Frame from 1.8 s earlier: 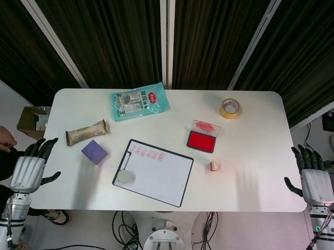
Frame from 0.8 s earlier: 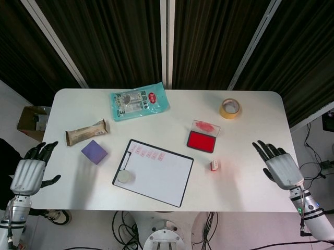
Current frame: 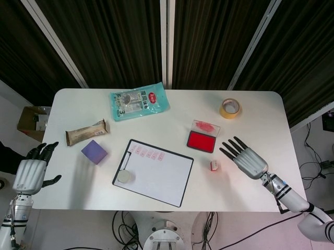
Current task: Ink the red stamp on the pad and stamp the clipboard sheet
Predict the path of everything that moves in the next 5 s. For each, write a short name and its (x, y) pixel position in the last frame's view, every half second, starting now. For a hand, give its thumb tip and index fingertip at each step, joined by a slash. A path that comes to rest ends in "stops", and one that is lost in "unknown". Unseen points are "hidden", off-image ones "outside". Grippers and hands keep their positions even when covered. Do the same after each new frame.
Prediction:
left robot hand: (61, 176)/(58, 142) (59, 176)/(57, 142) (59, 176)/(56, 142) (59, 176)/(56, 143) (59, 177)/(56, 144) (59, 177)/(56, 144) (59, 178)/(56, 145) (58, 179)/(56, 145) (56, 179)/(54, 146) stops
right robot hand: (236, 165)/(220, 148) (229, 168)/(213, 153) (226, 170)/(211, 158) (226, 171)/(212, 160) (227, 170)/(216, 160) (229, 169)/(216, 157) (227, 168)/(213, 152) (228, 169)/(218, 158) (224, 169)/(216, 158) (221, 169)/(215, 160) (219, 169)/(213, 160)

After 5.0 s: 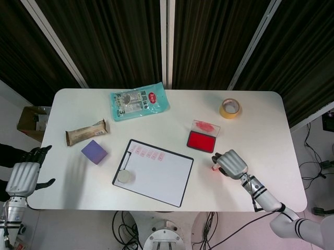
small red and white stamp: (217, 166) (216, 164) (218, 154) (217, 143) (210, 140) (207, 141) (206, 141) (206, 141) (205, 139) (197, 139) (187, 150)
left robot hand: (54, 180)/(51, 146) (55, 179)/(52, 145) (55, 179)/(52, 145) (55, 179)/(51, 146) (52, 179)/(48, 146) (51, 180)/(47, 146) stops
right robot hand: (219, 169)/(213, 160) (217, 167)/(213, 160) (218, 157)/(214, 150) (216, 146)/(214, 139) (209, 143)/(208, 136) (206, 145)/(205, 137) (205, 145)/(204, 137) (205, 144)/(203, 137) (204, 143)/(202, 135) (196, 143)/(194, 136) (187, 153)/(181, 148)

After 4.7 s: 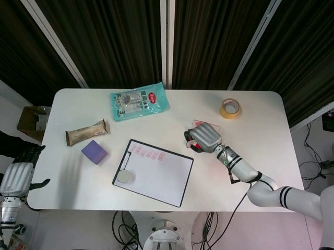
small red and white stamp: (192, 143) (183, 154) (175, 158) (169, 159) (168, 158) (168, 158) (167, 158) stops
left robot hand: (50, 180)/(45, 146) (50, 179)/(45, 145) (46, 178)/(41, 144) (42, 178)/(37, 144) (41, 177)/(35, 144) (40, 177)/(34, 143) (39, 177)/(32, 143) (38, 177)/(32, 143) (37, 177)/(31, 143) (36, 177)/(29, 144) (34, 178)/(27, 144)
right robot hand: (192, 146)/(187, 140) (185, 158)/(177, 153) (176, 161)/(169, 157) (171, 162)/(164, 158) (170, 161)/(163, 157) (169, 161)/(163, 157) (168, 161)/(162, 157) stops

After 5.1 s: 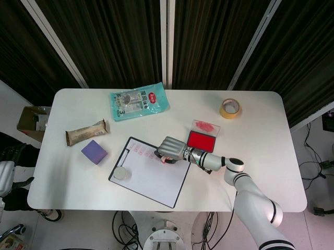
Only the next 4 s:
small red and white stamp: (164, 158) (165, 152) (203, 148) (227, 164) (227, 167) (224, 169) stops
left robot hand: (33, 178)/(26, 144) (37, 178)/(29, 145) (45, 180)/(40, 146) (48, 182)/(43, 148) stops
right robot hand: (165, 161)/(160, 157) (166, 154)/(160, 149) (204, 151)/(199, 145) (227, 167)/(223, 161) (227, 170)/(223, 165) (225, 172)/(221, 167) (223, 173)/(220, 167) (224, 172)/(217, 165) (230, 171)/(218, 156)

